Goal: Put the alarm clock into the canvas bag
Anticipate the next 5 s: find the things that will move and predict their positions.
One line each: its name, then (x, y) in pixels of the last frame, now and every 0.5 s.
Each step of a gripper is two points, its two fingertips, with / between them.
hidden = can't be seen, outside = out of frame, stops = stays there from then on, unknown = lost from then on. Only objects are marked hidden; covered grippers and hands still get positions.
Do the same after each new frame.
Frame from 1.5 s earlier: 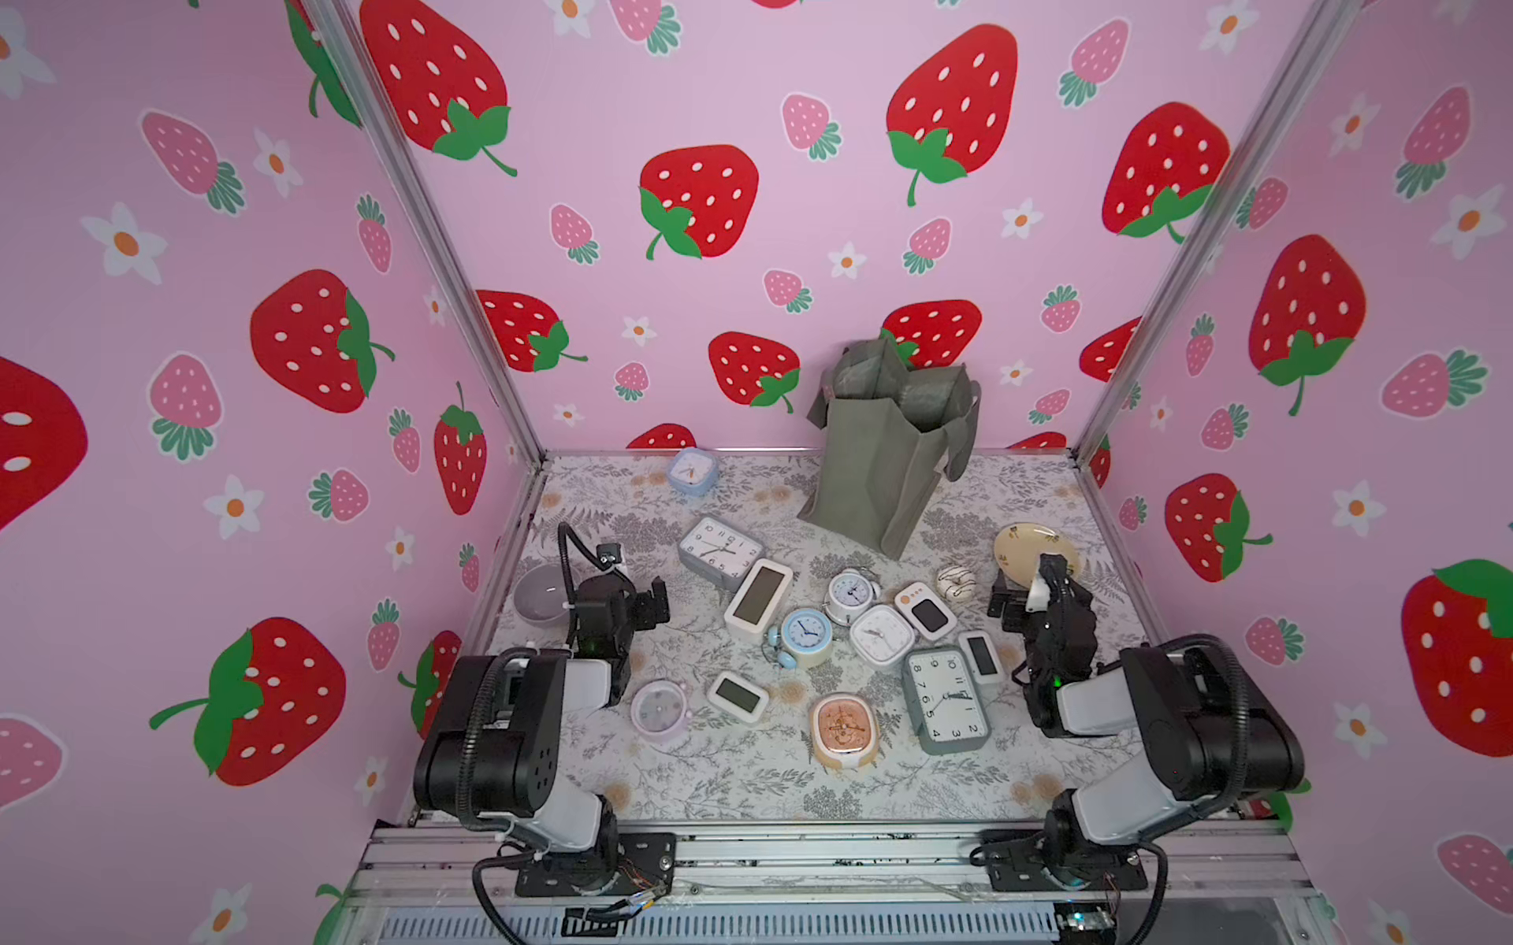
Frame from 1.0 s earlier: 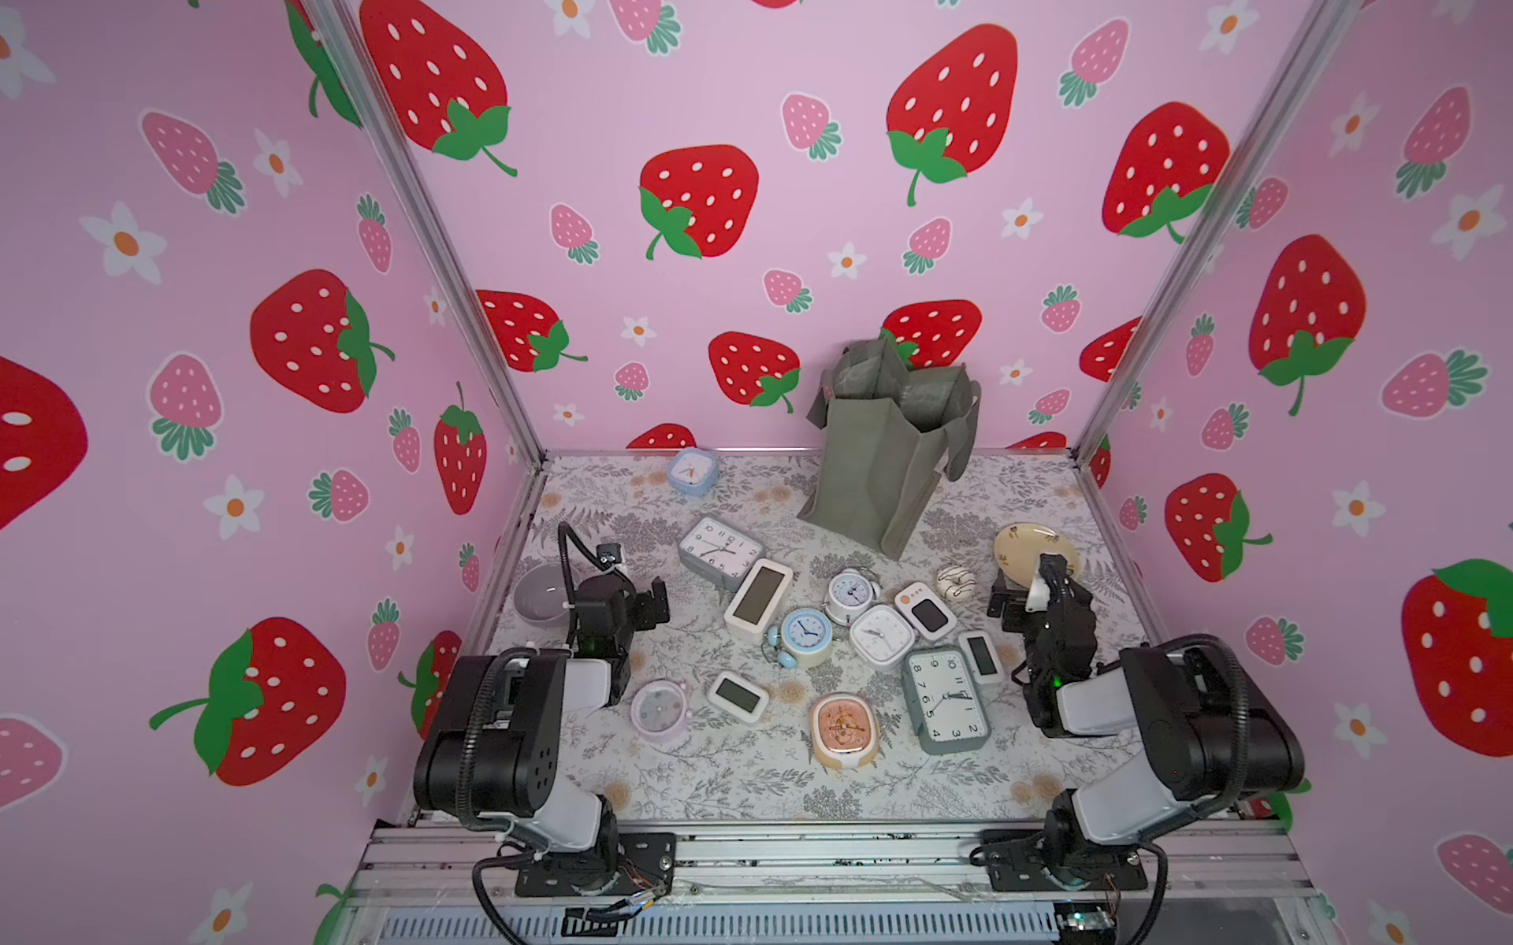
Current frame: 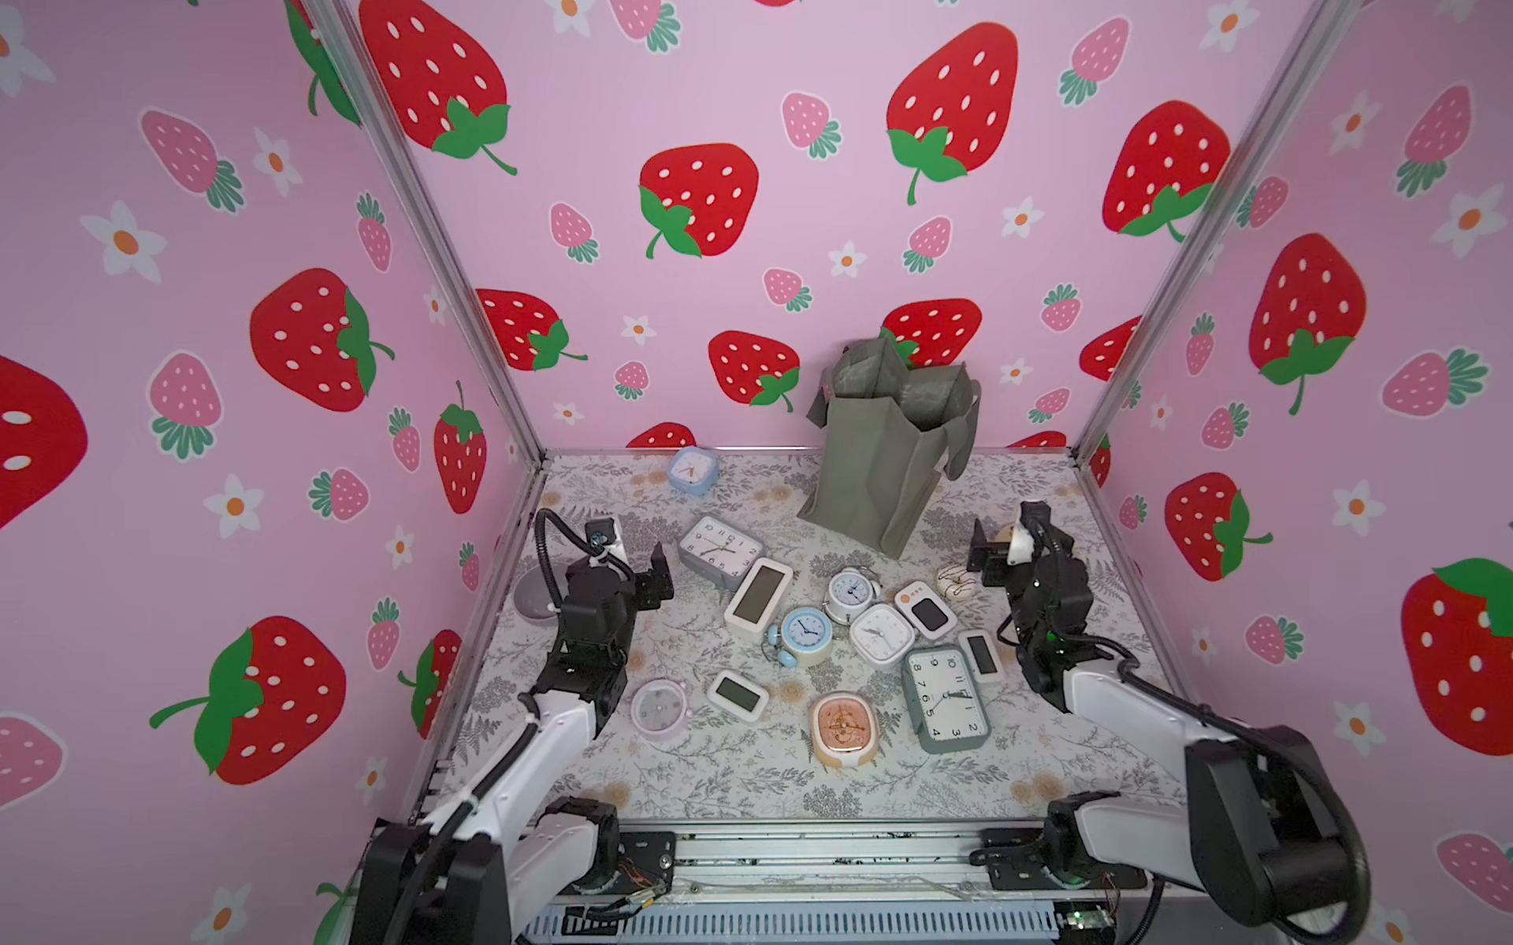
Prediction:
white twin-bell alarm clock: (851, 591) (851, 591) (851, 591) (851, 591) (851, 591) (856, 553) (869, 458) (890, 392) (894, 380) stops
robot's left gripper: (601, 553)/(658, 548) (682, 526)/(735, 527) (720, 549)/(765, 551) (733, 555)/(774, 560) (734, 556)/(774, 560) (740, 524)/(782, 531) (766, 466)/(805, 480) (799, 432)/(832, 451) (816, 412)/(843, 431) (832, 419)/(839, 423) (835, 430)/(836, 431)
robot's right gripper: (981, 523)/(1043, 523) (879, 566)/(926, 541) (836, 605)/(872, 571) (832, 604)/(863, 572) (833, 608)/(859, 581) (835, 594)/(861, 565) (842, 491)/(874, 457) (881, 392)/(923, 367) (878, 381)/(920, 358) (886, 381)/(927, 360) (885, 388)/(925, 370)

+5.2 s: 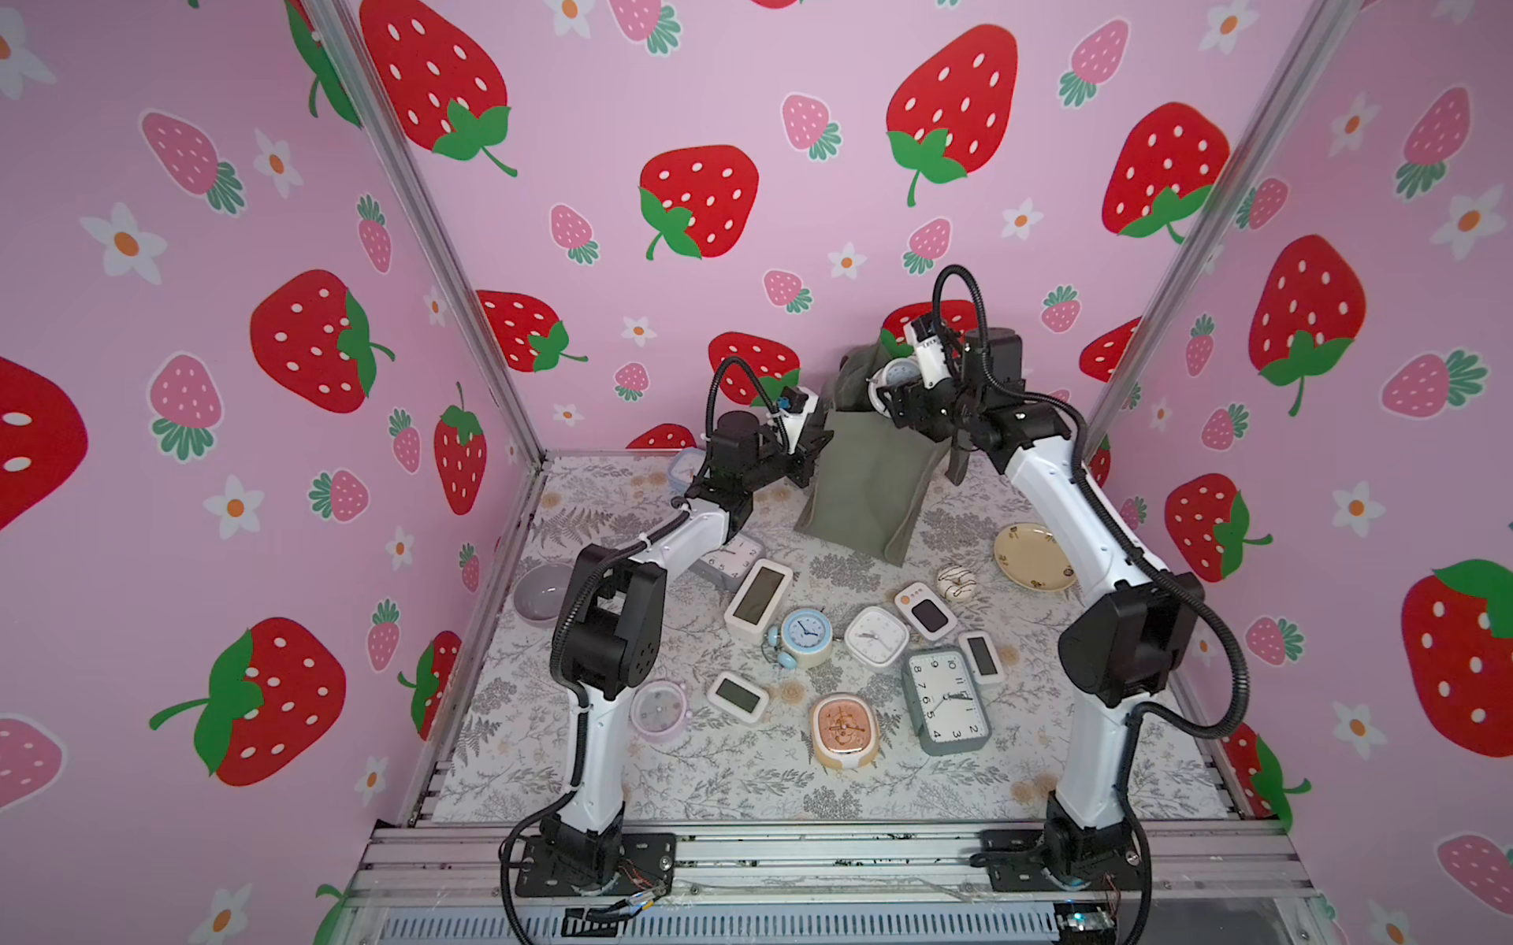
white twin-bell alarm clock: (896, 387) (900, 397) (903, 406) (874, 430) hidden hidden hidden hidden hidden hidden hidden
robot's right gripper: (883, 389)/(923, 372) (893, 390)/(932, 378) (885, 412)/(921, 398) (856, 452)/(888, 430) (859, 455)/(890, 437) (854, 485)/(882, 465) (846, 498)/(880, 473) (867, 443)/(910, 413) (851, 574)/(893, 536) (851, 649)/(893, 612) (854, 652)/(894, 614)

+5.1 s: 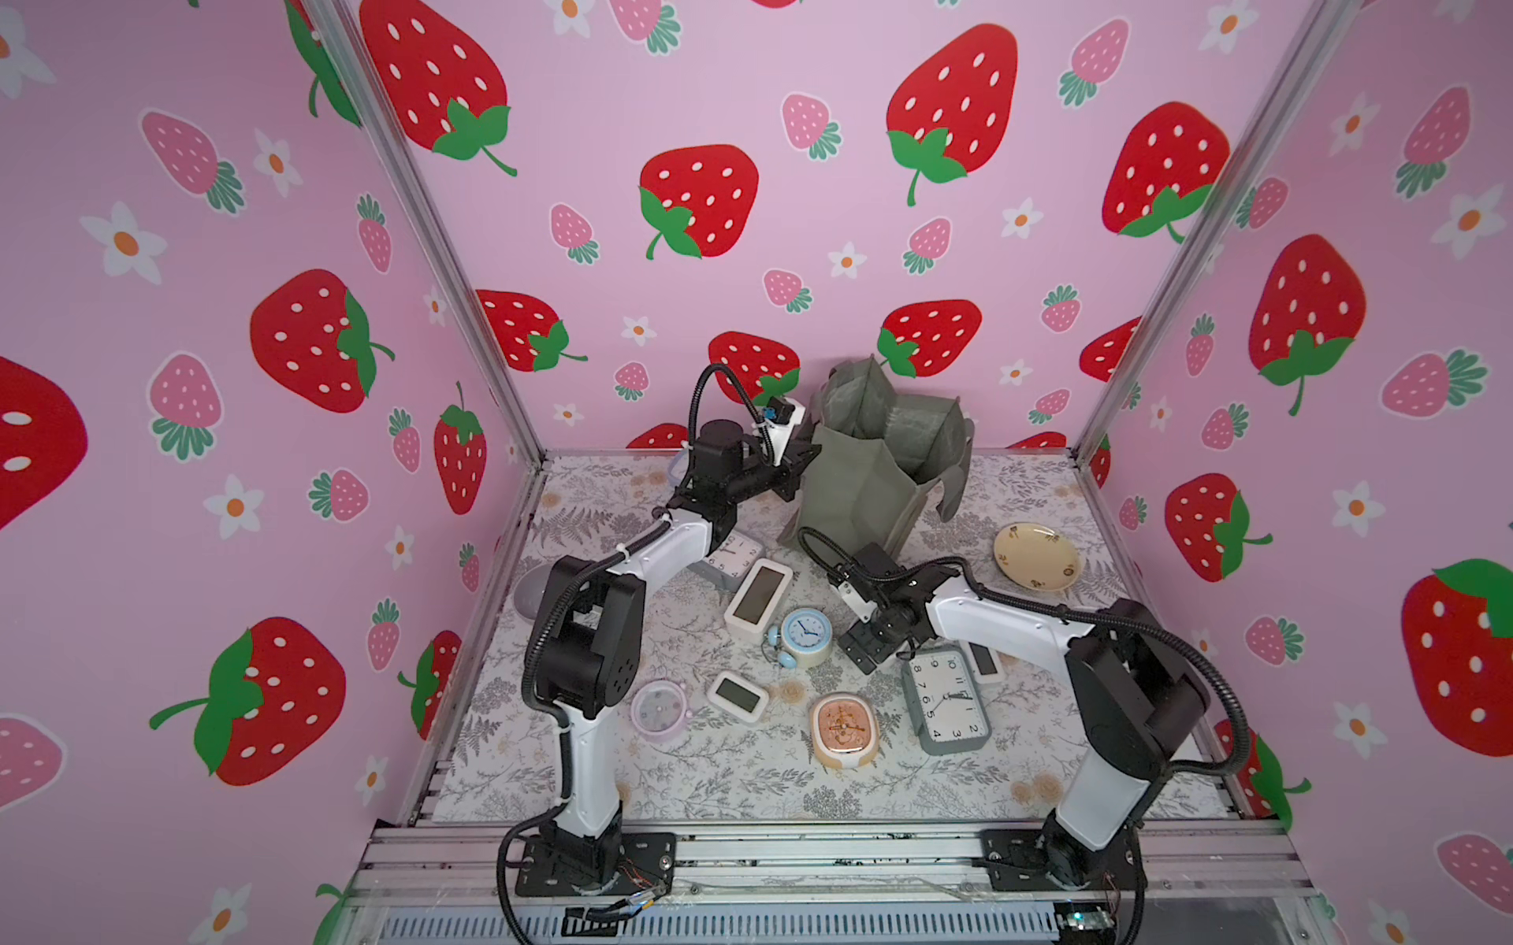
white rounded square clock: (877, 636) (877, 636) (877, 636) (877, 636) (880, 633) (884, 553) (890, 472) (899, 404) (905, 406) (910, 419) (899, 440)
robot's right gripper: (856, 652)/(896, 613) (859, 645)/(898, 608) (855, 655)/(893, 618) (856, 655)/(892, 619) (859, 654)/(895, 618) (853, 607)/(892, 569) (877, 490)/(928, 454) (881, 416)/(934, 394) (883, 414)/(935, 395) (893, 424)/(943, 406) (874, 458)/(918, 437)

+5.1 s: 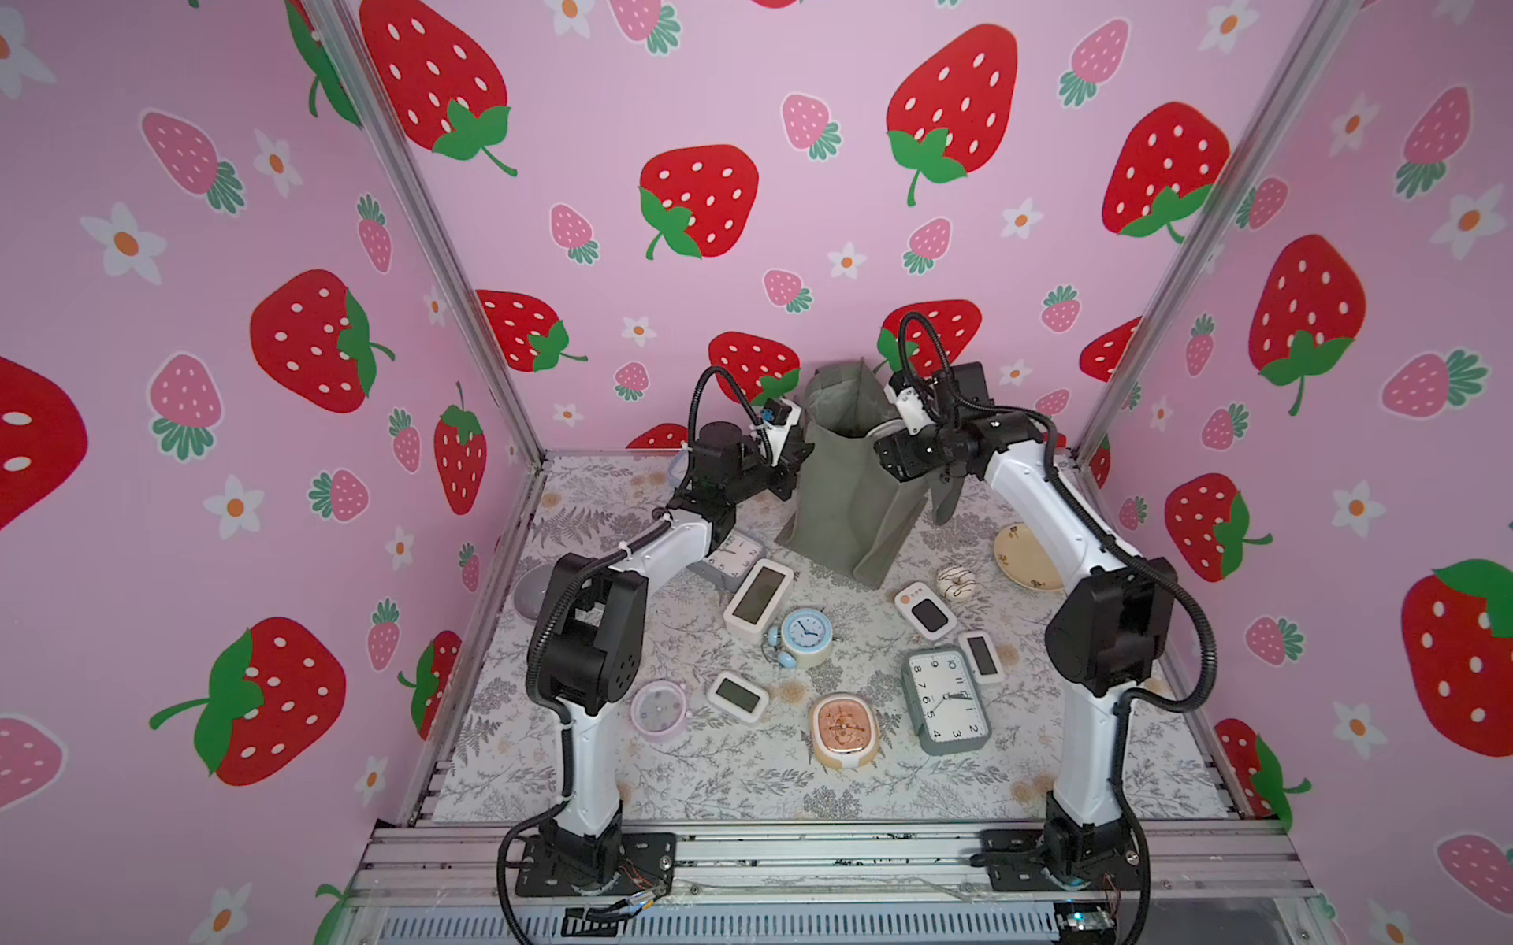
robot's right gripper: (872, 457)/(916, 437) (869, 454)/(912, 435) (859, 485)/(898, 464) (851, 509)/(887, 489) (850, 500)/(891, 478) (862, 456)/(907, 431) (877, 499)/(922, 466) (825, 639)/(857, 592) (804, 662)/(834, 618) (792, 652)/(823, 611) (788, 650)/(819, 612)

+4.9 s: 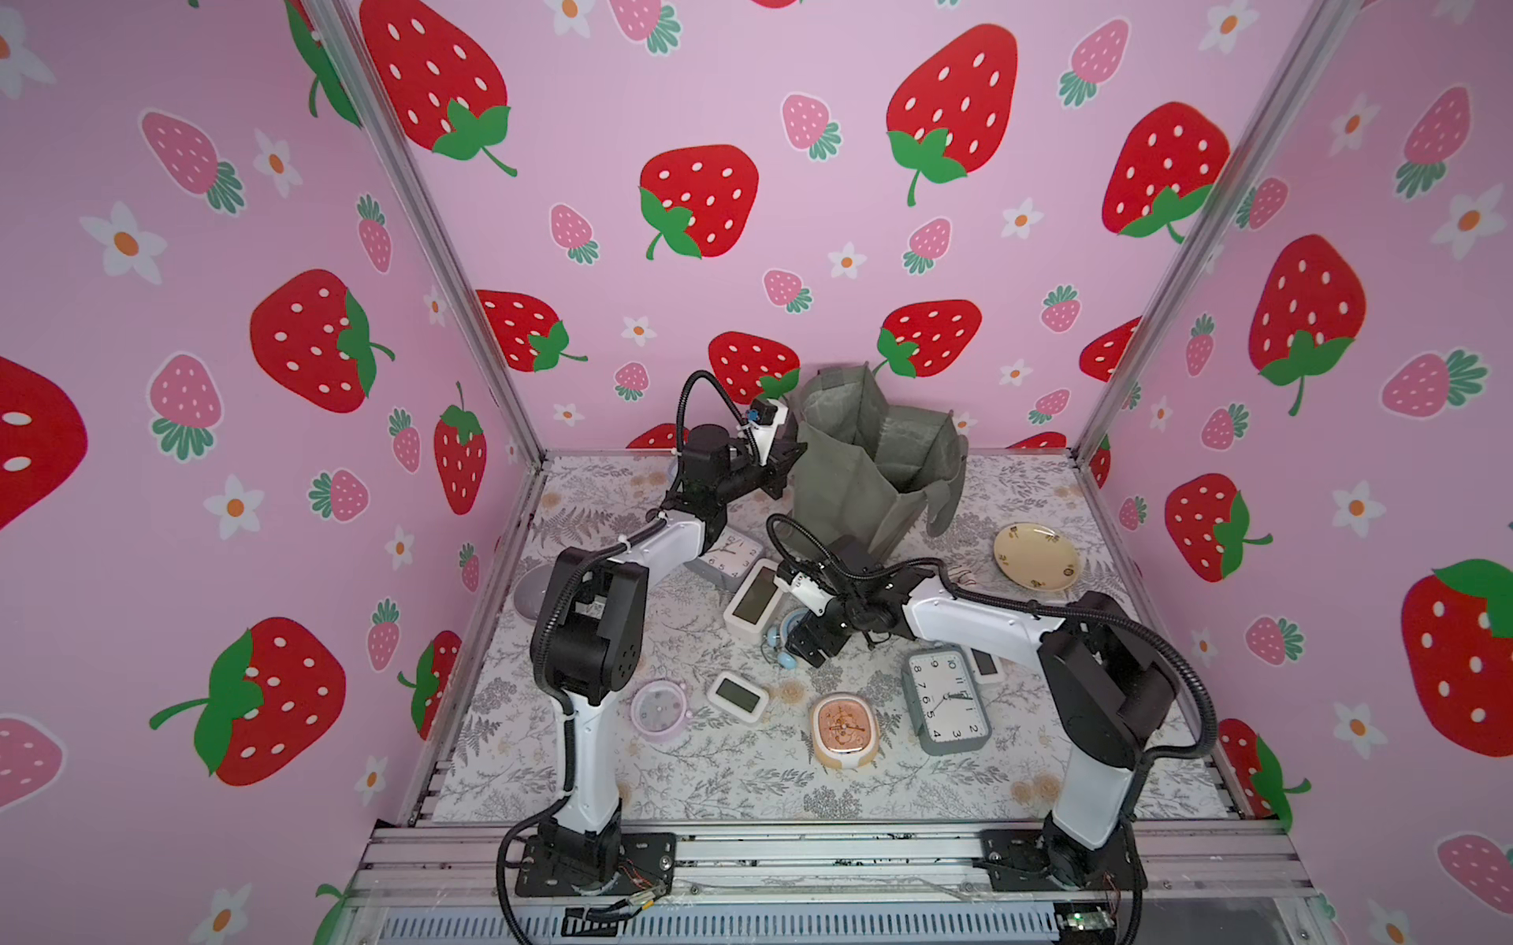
blue twin-bell alarm clock: (801, 636) (801, 636) (801, 634) (805, 603) (835, 517) (886, 437) (891, 425) (886, 427) (886, 428) (888, 418) (882, 431)
robot's right gripper: (788, 648)/(819, 611) (786, 649)/(816, 614) (787, 647)/(817, 613) (793, 615)/(824, 578) (822, 529)/(860, 495) (872, 446)/(916, 418) (877, 429)/(921, 409) (871, 426)/(914, 409) (871, 429)/(913, 415) (876, 417)/(919, 403) (871, 433)/(912, 418)

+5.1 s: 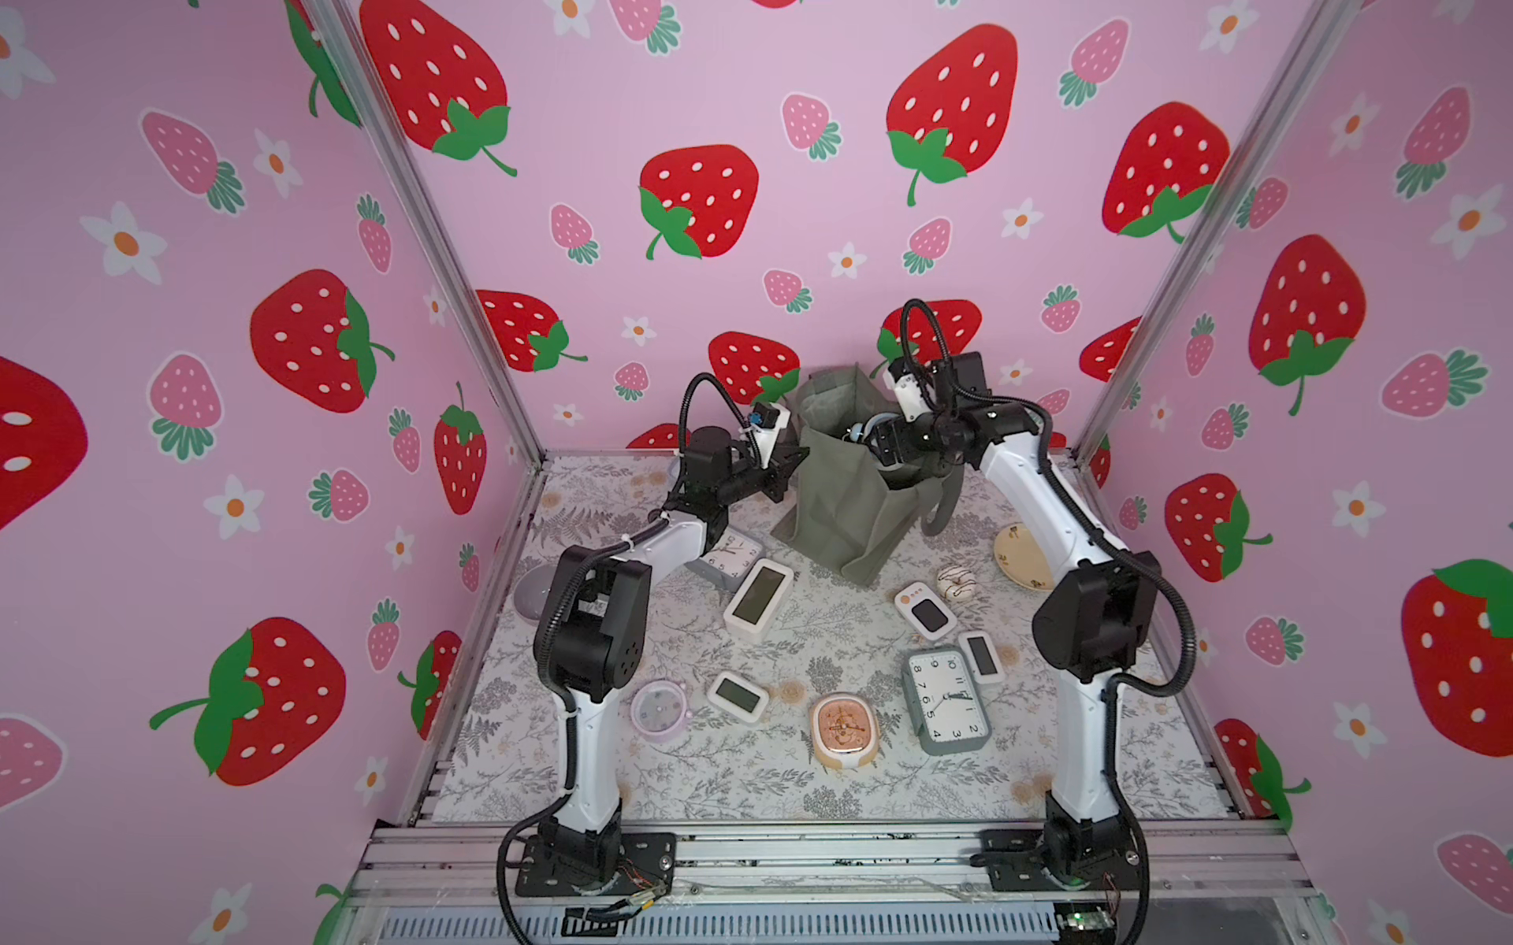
robot's right gripper: (870, 441)/(910, 426) (859, 473)/(893, 454) (854, 480)/(887, 459) (850, 483)/(888, 459) (862, 472)/(906, 451) (883, 491)/(930, 463) (906, 582)/(959, 561) (907, 630)/(957, 611) (908, 624)/(953, 606) (908, 624)/(939, 611) (890, 626)/(921, 608)

